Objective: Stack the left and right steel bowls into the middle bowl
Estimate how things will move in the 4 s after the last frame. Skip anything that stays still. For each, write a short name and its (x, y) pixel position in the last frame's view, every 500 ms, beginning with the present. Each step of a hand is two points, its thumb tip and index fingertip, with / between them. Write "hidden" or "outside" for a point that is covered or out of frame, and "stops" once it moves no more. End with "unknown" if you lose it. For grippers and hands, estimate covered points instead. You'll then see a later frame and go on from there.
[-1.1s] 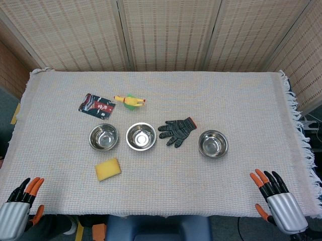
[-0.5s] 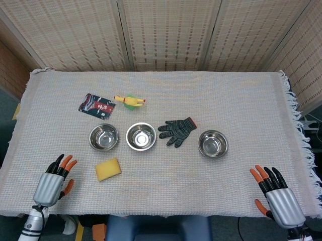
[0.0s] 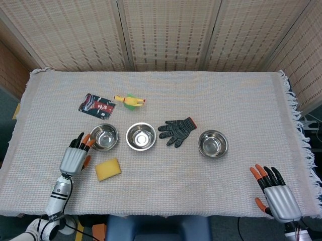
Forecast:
steel bowl: (104, 137) (104, 137) (122, 131) (140, 134) stops
steel bowl: (213, 144) (213, 144) (213, 144) (213, 144) (213, 144) (212, 145) (207, 146) (173, 140) (145, 135)
left robot hand: (90, 156)/(95, 140) (99, 144)/(99, 131) (116, 142)/(117, 126) (132, 146)/(133, 129) (131, 158)/(140, 138) (101, 160)/(109, 138) (83, 158)/(88, 134) (65, 155)/(68, 130) (49, 154)/(49, 128)
right robot hand: (256, 198)/(251, 168) (259, 196)/(254, 165) (261, 195)/(257, 164) (265, 195)/(262, 163) (256, 187)/(252, 157) (228, 170)/(223, 143) (202, 158)/(199, 135) (171, 148)/(168, 132) (151, 149)/(142, 131)

